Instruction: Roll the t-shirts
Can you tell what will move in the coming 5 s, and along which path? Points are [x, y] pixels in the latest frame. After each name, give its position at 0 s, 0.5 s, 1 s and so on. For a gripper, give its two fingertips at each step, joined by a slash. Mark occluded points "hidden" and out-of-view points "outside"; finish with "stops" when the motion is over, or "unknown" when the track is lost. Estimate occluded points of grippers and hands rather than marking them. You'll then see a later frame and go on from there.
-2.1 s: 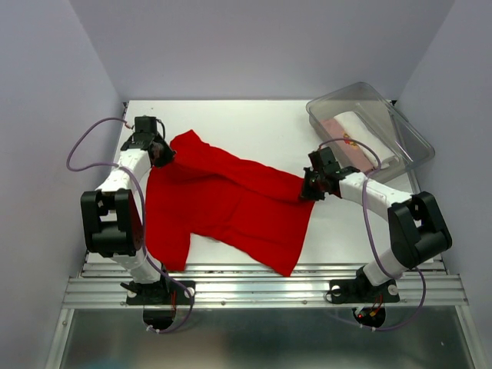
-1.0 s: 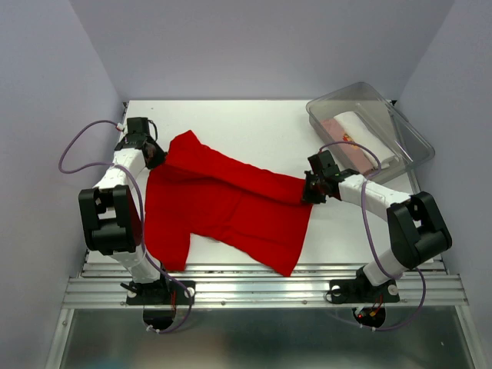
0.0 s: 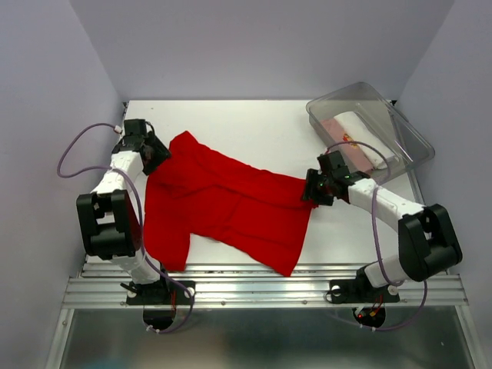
robot's left gripper: [156, 167]/[168, 157] [167, 151]/[183, 142] [182, 153]/[191, 149] [187, 148]/[187, 148] [175, 150]/[187, 145] [172, 150]/[182, 146] [176, 156]/[181, 153] [178, 156]/[178, 156] [174, 149]/[174, 149] [174, 150]/[174, 150] [167, 140]/[167, 140]
robot's right gripper: [303, 198]/[315, 201] [311, 193]/[321, 197] [310, 198]/[316, 201] [313, 201]/[313, 201] [312, 198]/[317, 200] [313, 198]/[317, 200] [313, 198]/[317, 200] [313, 199]/[317, 200] [310, 200]/[319, 203] [310, 212]/[311, 212] [311, 195]/[311, 195]

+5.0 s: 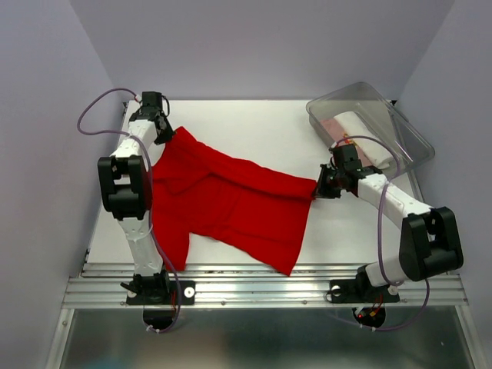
red t-shirt: [222, 202] [221, 202] [221, 202] [220, 202] [220, 202] [221, 201] [226, 194] [231, 186] stops
robot's left gripper: [168, 140]/[168, 140] [164, 141]/[164, 141] [165, 146]/[165, 146] [156, 149]/[169, 144] [151, 136]/[162, 132] [183, 152]/[192, 149] [185, 138]/[192, 134] [189, 129]/[198, 125] [147, 129]/[156, 123] [172, 175]/[181, 169] [177, 174]/[188, 167]
robot's right gripper: [311, 196]/[311, 196] [302, 203]/[302, 203] [302, 214]/[302, 214] [302, 215]/[312, 217] [306, 185]/[306, 185] [303, 187]/[303, 187] [307, 176]/[307, 176] [313, 168]/[314, 168] [308, 167]/[318, 171] [309, 168]/[324, 173] [313, 174]/[328, 180]

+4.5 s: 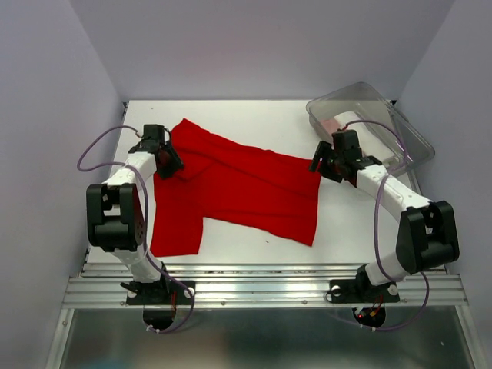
red t-shirt: [231, 186] [231, 186] [231, 186] [231, 186] [231, 186] [231, 186] [231, 186] [230, 186] [229, 181] [227, 174] [227, 174]
robot's left gripper: [173, 174]/[182, 169] [177, 174]/[188, 167] [178, 177]/[187, 172] [183, 175]/[183, 175] [183, 175]/[183, 175] [177, 178]/[184, 174] [181, 155]/[181, 155] [176, 169]/[176, 169] [174, 165]/[174, 165] [171, 153]/[171, 153] [154, 183]/[155, 183]
robot's right gripper: [310, 168]/[324, 174] [313, 174]/[329, 180] [314, 174]/[330, 180] [315, 174]/[331, 180] [315, 175]/[331, 181] [316, 178]/[331, 184] [308, 183]/[322, 188] [305, 179]/[312, 182] [306, 177]/[306, 177] [304, 168]/[309, 170] [304, 175]/[313, 178]

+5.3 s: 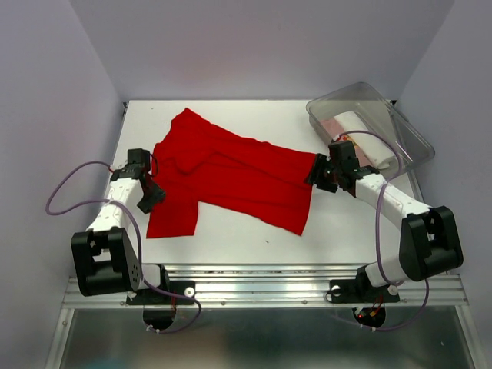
robot's left gripper: [152, 210]/[160, 203] [164, 217]/[168, 214] [165, 202]/[165, 202] [164, 188]/[164, 188] [165, 187]/[165, 187] [166, 188]/[166, 188] [166, 201]/[166, 201] [161, 197]/[161, 197] [162, 197]/[162, 197] [166, 174]/[166, 174] [170, 157]/[170, 157]
robot's right gripper: [304, 182]/[315, 186] [304, 182]/[315, 186] [306, 193]/[319, 198] [300, 227]/[311, 233] [292, 228]/[302, 233] [299, 229]/[299, 229] [303, 230]/[303, 230] [309, 228]/[309, 228] [313, 225]/[313, 225] [313, 214]/[313, 214] [318, 201]/[318, 201]

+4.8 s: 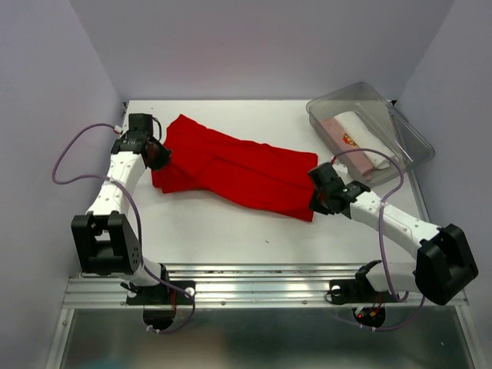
robot's left gripper: [168, 162]/[168, 162] [177, 152]/[177, 152] [178, 152]/[178, 152] [170, 148]/[180, 141] [171, 180]/[184, 172] [178, 179]/[183, 176] [195, 152]/[195, 152] [208, 151]/[221, 148] [193, 147]/[202, 144] [188, 165]/[197, 162] [190, 168]/[192, 167]
robot's right gripper: [314, 206]/[314, 206] [322, 199]/[322, 199] [322, 195]/[322, 195] [315, 183]/[320, 185] [312, 191]/[316, 192] stops

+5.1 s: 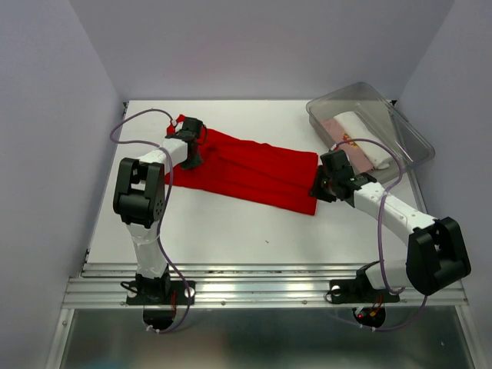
robot's left gripper: [191, 168]/[191, 168] [191, 168]/[191, 168] [190, 167]/[190, 167] [187, 156]/[189, 156] [184, 170]/[188, 169] [187, 169]/[188, 169] [188, 168]/[188, 168] [189, 164]/[189, 164] [195, 162]/[203, 160] [199, 153]/[208, 151] [204, 158]/[205, 158]

